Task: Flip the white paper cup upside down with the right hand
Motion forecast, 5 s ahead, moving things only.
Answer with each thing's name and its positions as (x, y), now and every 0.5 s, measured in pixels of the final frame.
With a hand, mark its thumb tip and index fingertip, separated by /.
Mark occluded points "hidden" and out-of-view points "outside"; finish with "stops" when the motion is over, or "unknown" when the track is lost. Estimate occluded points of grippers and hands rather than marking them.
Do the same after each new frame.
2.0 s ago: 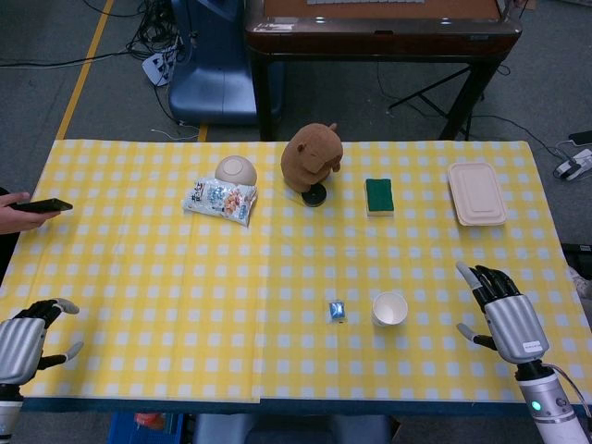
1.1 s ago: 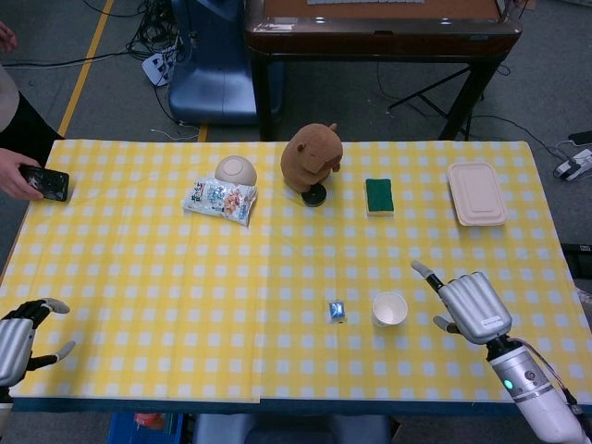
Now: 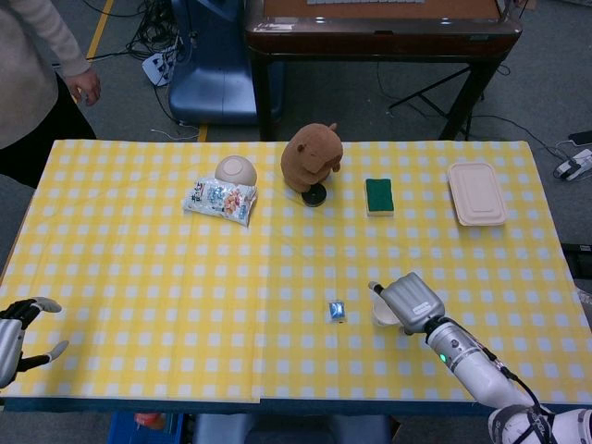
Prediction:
white paper cup: (389, 309) (389, 310) (387, 310) (379, 304) (381, 304) (381, 309) (381, 303) (376, 290) stops
right robot hand: (401, 329)/(370, 287) (397, 328)/(373, 293) (396, 327)/(376, 296) (390, 318)/(380, 288) (397, 317)/(390, 287) (398, 322)/(388, 288) (399, 324)/(381, 274) (405, 323)/(386, 272) (412, 310)/(386, 261) (408, 299)/(377, 256) (394, 300)/(362, 271)
human hand on the right: (78, 98)/(90, 104) (38, 134)/(49, 134) outside outside outside outside outside outside outside outside outside

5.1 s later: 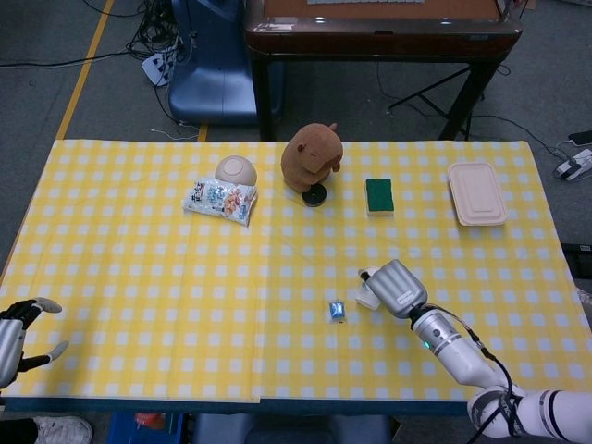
white paper cup: (376, 288) (376, 288) (377, 288) (373, 290) (357, 296) (351, 302) (350, 307) (345, 309) (342, 309) stops
right robot hand: (392, 301)/(360, 273) (387, 302)/(357, 279) (385, 304)/(360, 284) (380, 306)/(359, 282) (365, 314)/(353, 285) (360, 321)/(351, 290) (364, 323)/(354, 294) (360, 321)/(349, 294) (356, 320)/(345, 294) (349, 323)/(332, 291) (359, 329)/(339, 277)

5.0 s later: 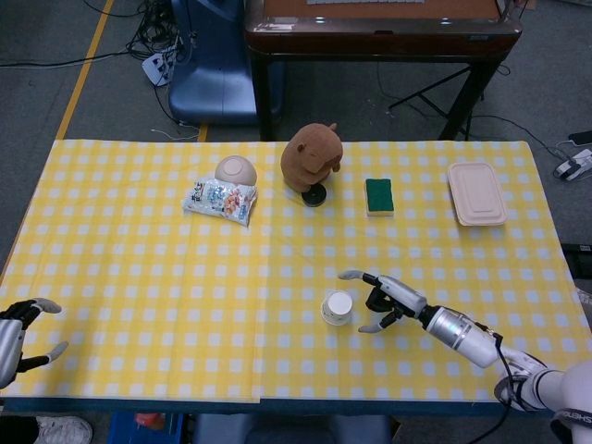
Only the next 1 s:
left robot hand: (67, 343)/(60, 310) (73, 344)/(68, 312) (82, 344)/(79, 312)
right robot hand: (360, 329)/(339, 276) (401, 322)/(382, 269) (459, 325)/(456, 266)

